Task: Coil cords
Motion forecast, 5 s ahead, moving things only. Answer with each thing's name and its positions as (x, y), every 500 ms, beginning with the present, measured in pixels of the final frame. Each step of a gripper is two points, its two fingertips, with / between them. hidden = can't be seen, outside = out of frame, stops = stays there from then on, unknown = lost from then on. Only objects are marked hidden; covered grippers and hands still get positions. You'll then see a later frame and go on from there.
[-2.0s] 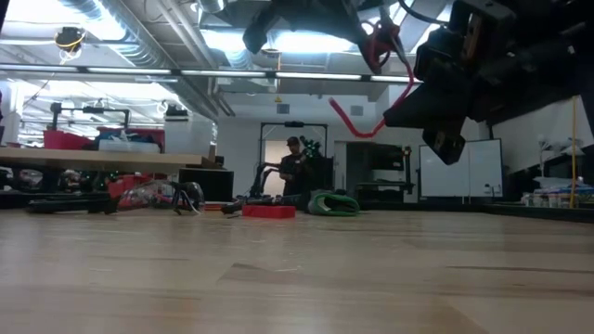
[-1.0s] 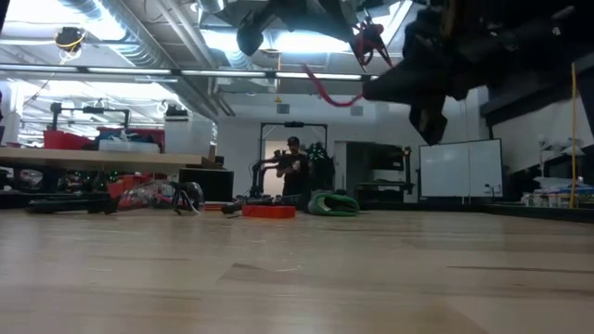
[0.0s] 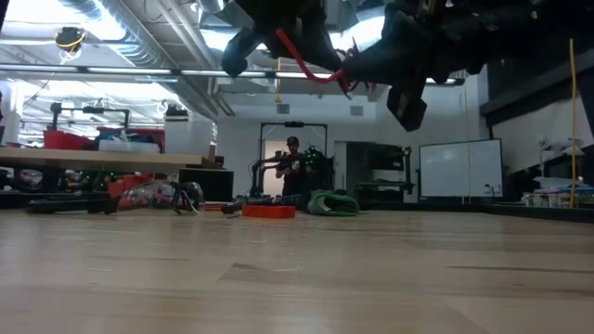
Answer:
black spool: (357, 72) (356, 89) (355, 92) (355, 94) (336, 103) (297, 94) (283, 41) (303, 2) hidden hidden hidden
red cord: (335, 74) (338, 76) (338, 72) (337, 71) (363, 108) (360, 112) (339, 94) (399, 71) (389, 128) (398, 170) (436, 188)
robot's left gripper: (336, 64)/(336, 64) (333, 80)/(333, 80) (329, 84)/(329, 84) (332, 87)/(332, 87) (322, 92)/(322, 92) (271, 89)/(271, 89) (255, 23)/(255, 23) outside outside outside outside
robot's right gripper: (345, 75)/(345, 75) (346, 73)/(346, 73) (347, 68)/(347, 69) (349, 61)/(348, 68) (343, 37)/(340, 73) (363, 21)/(351, 64) (342, 44)/(336, 79) outside/(333, 34) outside outside outside

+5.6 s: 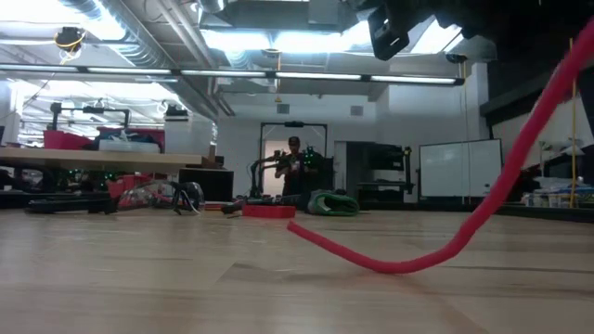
black spool: hidden hidden hidden hidden hidden hidden (330, 6) (305, 19) (297, 21) (292, 22) (293, 18)
red cord: (483, 210) (481, 216) (480, 225) (478, 235) (477, 238) (485, 223) (474, 164) (355, 147) (337, 143) (323, 140) (306, 135)
robot's left gripper: outside outside outside outside outside outside outside (295, 31)/(307, 17) (320, 99)/(335, 90) (317, 101)/(331, 94) (320, 100)/(322, 99)
robot's right gripper: outside outside outside outside outside outside outside (310, 19)/(310, 20) (303, 27)/(303, 28) (303, 23)/(303, 24) (303, 12)/(303, 13)

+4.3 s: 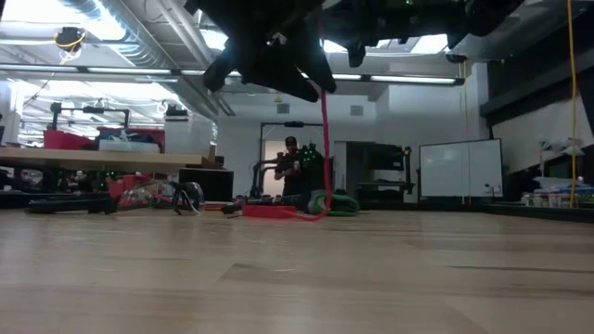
black spool: (292, 22) (291, 21) (297, 12) (325, 45) (340, 82) (330, 115) (307, 115) (287, 88) (280, 68) (284, 44) (302, 39)
red cord: (327, 140) (318, 139) (288, 129) (279, 125) (289, 129) (325, 137) (344, 130) (333, 119) (308, 113) (300, 104) (280, 104)
robot's left gripper: (318, 98)/(332, 91) (318, 102)/(325, 98) (300, 112)/(300, 111) (265, 117)/(266, 117) (307, 94)/(307, 94) (321, 101)/(321, 101) (349, 80)/(349, 80) (342, 82)/(342, 82) (315, 79)/(315, 79) (311, 75)/(311, 75) (291, 83)/(291, 83)
robot's right gripper: (303, 26)/(303, 27) (303, 20)/(303, 20) (308, 3)/(308, 4) (335, 31)/(334, 32) (339, 74)/(339, 74) (337, 112)/(337, 113) (309, 105)/(309, 106) (294, 74)/(294, 75) (289, 63)/(290, 64) (283, 38)/(283, 38) (305, 32)/(304, 33)

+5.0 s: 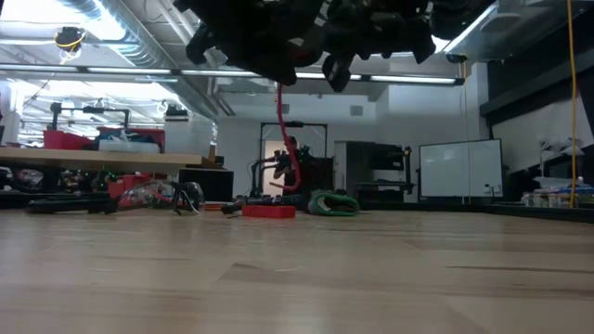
black spool: (302, 39) (318, 43) (319, 43) hidden hidden hidden hidden (457, 2) (435, 31) hidden hidden
red cord: (280, 104) (279, 96) (272, 96) (299, 86) (325, 76) (402, 88) (456, 104) (501, 97) (492, 126) (452, 133) (416, 108)
robot's left gripper: (291, 83)/(291, 83) (289, 86)/(289, 86) (287, 90)/(294, 89) (261, 116)/(273, 114) (200, 131)/(208, 131) (159, 95)/(165, 95) (181, 36)/(186, 35) (219, 41)/(220, 40) (274, 64)/(275, 64) (320, 41)/(320, 41) (327, 54)/(327, 53)
robot's right gripper: (305, 32)/(304, 33) (329, 45)/(329, 45) (327, 46)/(327, 47) (326, 46)/(326, 47) outside outside outside outside (452, 40)/(451, 40) (390, 26)/(390, 27) outside

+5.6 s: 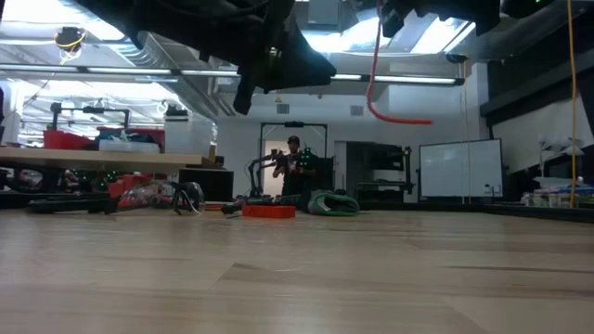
red cord: (372, 78) (361, 66) (346, 57) (348, 57) (348, 60) (345, 60) (343, 56) (341, 50) (340, 54) (339, 62) (338, 77)
robot's left gripper: (330, 81)/(334, 75) (330, 80)/(338, 69) (330, 82)/(337, 74) (331, 80)/(337, 72) (333, 78)/(339, 70) (333, 78)/(339, 70) (333, 78)/(339, 70) (332, 78)/(339, 70) (334, 76)/(337, 73) (330, 86)/(330, 85) (311, 83)/(311, 83)
robot's right gripper: outside outside outside outside outside outside outside outside outside outside (352, 10)/(352, 10)

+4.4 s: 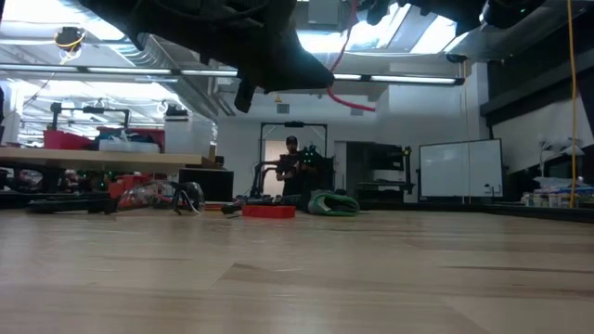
black spool: hidden hidden (351, 35) (365, 71) (361, 101) (333, 101) (310, 94) (300, 76) (300, 62) (306, 61) (313, 59)
red cord: (339, 58) (338, 74) (336, 88) (322, 90) (318, 90) (307, 78) (300, 68) (304, 58) (311, 52) (308, 60) (304, 67)
robot's left gripper: (331, 83)/(332, 83) (318, 79)/(318, 79) (284, 83)/(284, 83) (276, 57)/(276, 57) (285, 50)/(285, 50) (301, 22)/(301, 22) (303, 32)/(303, 32) (320, 32)/(320, 32) (329, 38)/(329, 38) (302, 65)/(302, 65) (286, 69)/(286, 69)
robot's right gripper: outside (350, 0)/(350, 1) (356, 37)/(356, 37) (372, 73)/(372, 73) (372, 97)/(372, 97) (352, 113)/(352, 114) (319, 87)/(319, 87) (312, 73)/(312, 74) (308, 54)/(308, 55) (306, 40)/(306, 40) (320, 39)/(320, 39)

